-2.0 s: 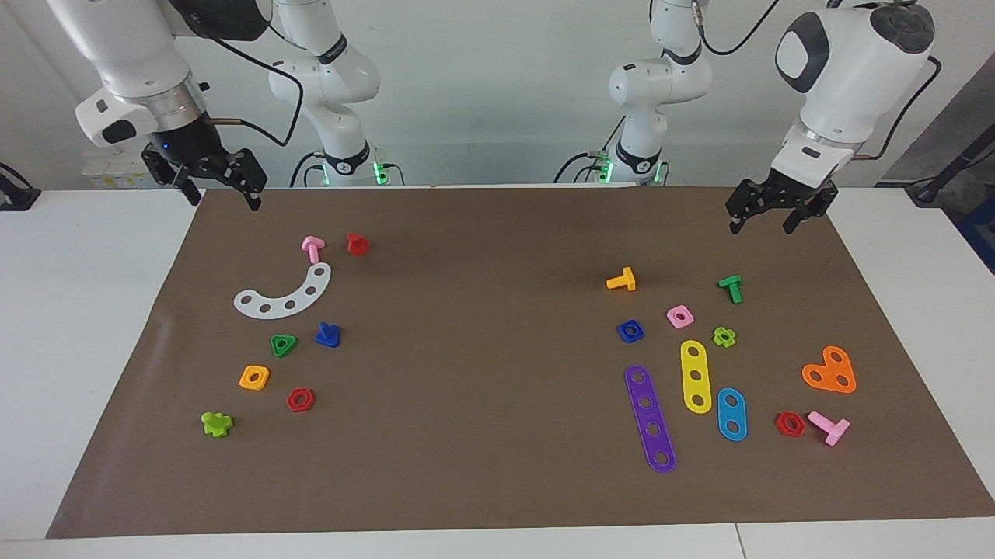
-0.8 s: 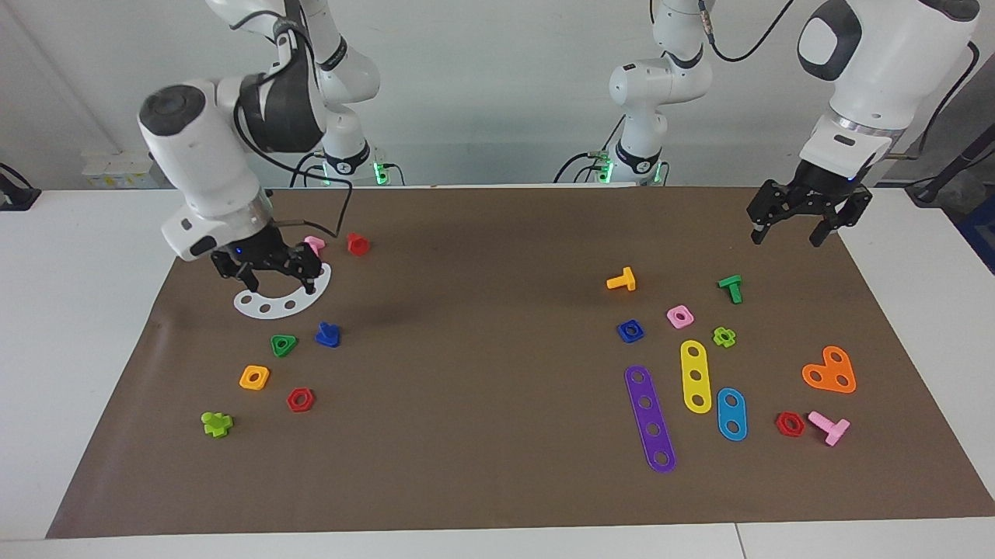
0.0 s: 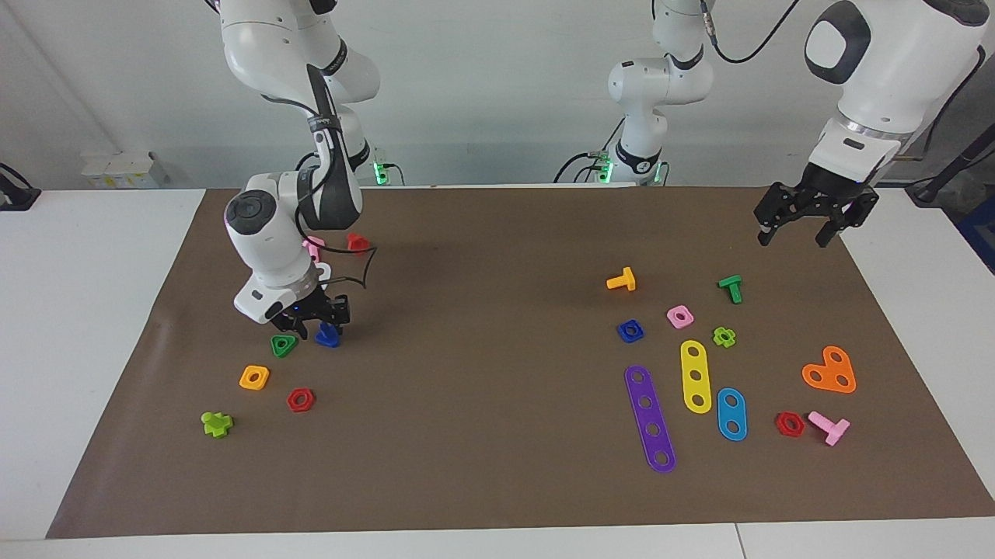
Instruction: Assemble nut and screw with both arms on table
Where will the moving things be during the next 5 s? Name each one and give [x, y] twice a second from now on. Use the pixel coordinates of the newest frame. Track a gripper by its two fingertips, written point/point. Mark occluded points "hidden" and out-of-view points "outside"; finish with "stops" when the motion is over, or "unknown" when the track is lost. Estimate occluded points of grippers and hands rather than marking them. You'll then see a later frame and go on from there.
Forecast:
blue plastic screw: [328, 335] [328, 335] [328, 335] [328, 335] [335, 330] [425, 318] [488, 328] [515, 334] stops
robot's left gripper: [767, 241]/[821, 241] [765, 241]/[819, 241] [751, 237]/[802, 238] [741, 229]/[792, 232] [751, 223]/[801, 223] [746, 221]/[795, 220] [743, 223]/[791, 223] [733, 234]/[781, 233] [713, 247]/[761, 244] [675, 292]/[718, 285] [636, 318]/[672, 306]
robot's right gripper: [305, 335]/[339, 331] [311, 337]/[335, 333] [316, 338]/[332, 335] [320, 337]/[329, 336] [320, 328]/[331, 328] [432, 313]/[442, 313] [487, 328]/[497, 329] [511, 334]/[520, 334] [498, 330]/[530, 333] [413, 316]/[461, 326] [261, 279]/[314, 291]

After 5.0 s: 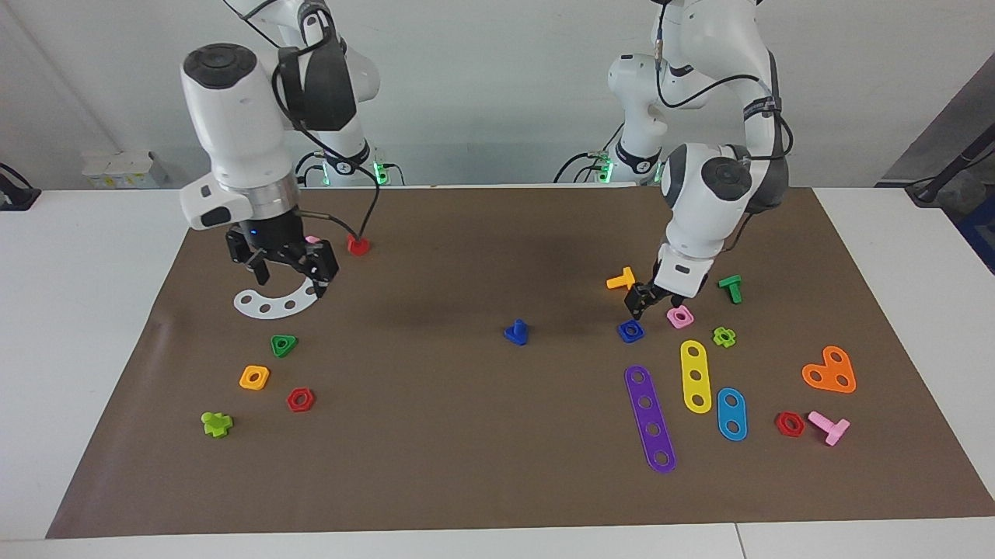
blue square nut: [630, 331] [630, 331] [630, 331] [630, 331] [630, 331] [629, 334] [578, 329] [541, 329] [528, 326] [520, 321] [518, 321]
robot's left gripper: [637, 317]/[674, 306] [620, 338]/[650, 324] [619, 337]/[645, 325] [621, 336]/[641, 327] [623, 336]/[639, 328] [621, 338]/[639, 331] [567, 332]/[588, 327] [526, 331]/[547, 328] [516, 330]/[538, 328] [507, 320]/[529, 318] [507, 322]/[528, 320]
robot's right gripper: [264, 280]/[317, 292] [188, 225]/[242, 234] [196, 211]/[251, 218] [213, 207]/[267, 212] [213, 207]/[268, 212] [203, 206]/[257, 213] stops

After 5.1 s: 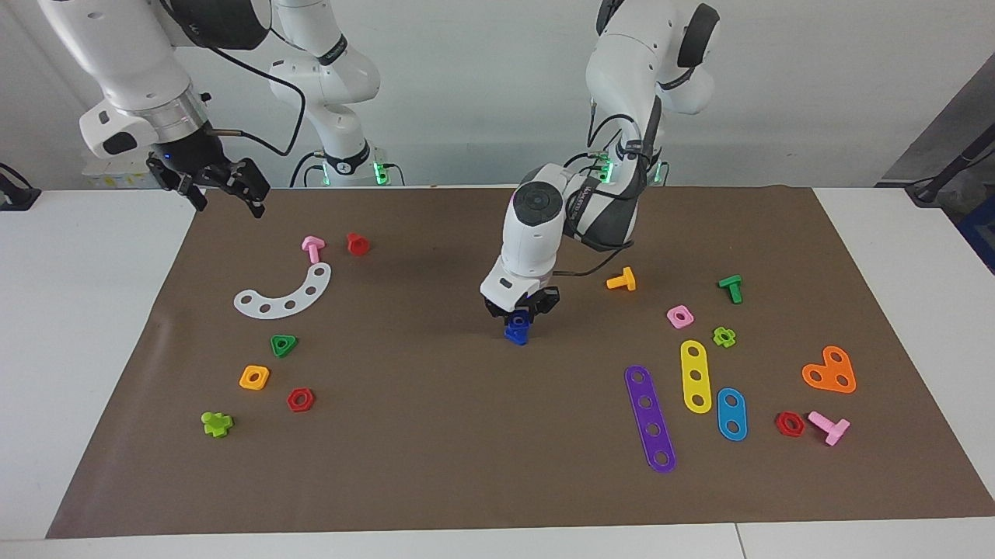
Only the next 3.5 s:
robot's left gripper: [506, 322]/[528, 320] [505, 322]/[526, 321] [504, 324]/[525, 322] [497, 324]/[531, 321] [522, 325]/[558, 320] [646, 289]/[685, 283] [719, 232]/[763, 229] [728, 215]/[778, 212]

